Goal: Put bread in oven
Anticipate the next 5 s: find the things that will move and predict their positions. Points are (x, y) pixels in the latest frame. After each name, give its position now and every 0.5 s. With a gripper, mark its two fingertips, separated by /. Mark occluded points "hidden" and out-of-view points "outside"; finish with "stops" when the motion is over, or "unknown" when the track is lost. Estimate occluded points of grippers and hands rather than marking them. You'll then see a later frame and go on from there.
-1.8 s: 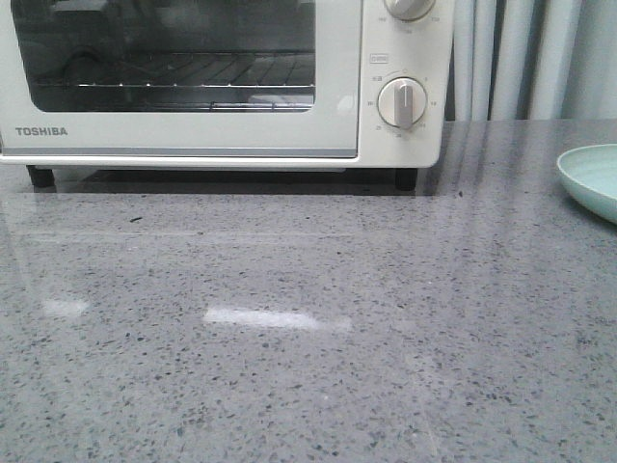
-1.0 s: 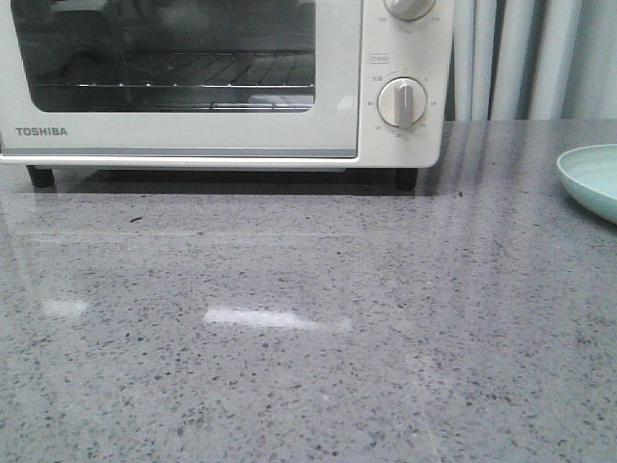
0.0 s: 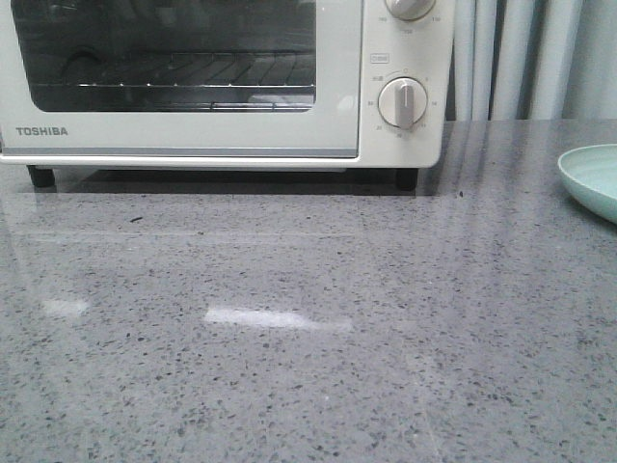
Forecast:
oven door with glass window: (179, 75) (179, 75) (179, 75) (179, 75) (179, 75) (179, 75) (179, 75) (178, 76) (174, 183) (174, 210) (174, 210)

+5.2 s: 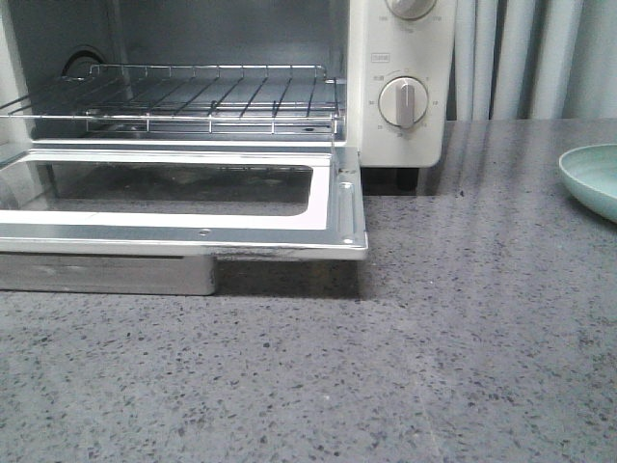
golden croissant: hidden hidden hidden (600, 5) (289, 92) (169, 47) (208, 51) (210, 64) (207, 70) stops
black robot gripper: outside outside outside outside (268, 95)/(281, 77) (193, 32)/(216, 22) (182, 54)/(237, 38) (154, 34)/(211, 56) outside outside outside

